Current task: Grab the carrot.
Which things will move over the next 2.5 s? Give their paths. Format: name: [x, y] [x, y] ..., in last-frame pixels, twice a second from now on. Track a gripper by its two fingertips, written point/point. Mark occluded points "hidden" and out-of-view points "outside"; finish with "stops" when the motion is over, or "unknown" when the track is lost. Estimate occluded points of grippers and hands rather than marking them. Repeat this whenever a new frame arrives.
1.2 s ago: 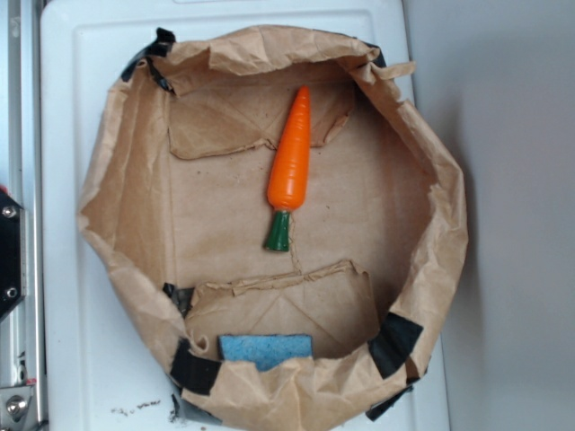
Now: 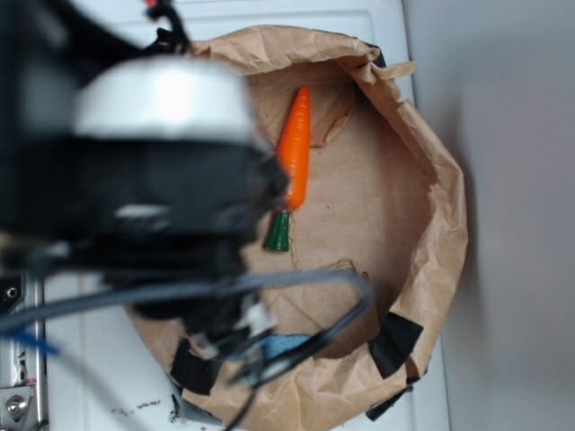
orange toy carrot: [289, 169] [289, 169] [289, 169] [294, 168] [301, 168] [306, 167]
black robot gripper: [211, 292]/[171, 193] [245, 271]/[203, 180] [279, 251]/[234, 167] [303, 226]/[256, 157] [322, 198]/[271, 150] [337, 175]/[283, 144]

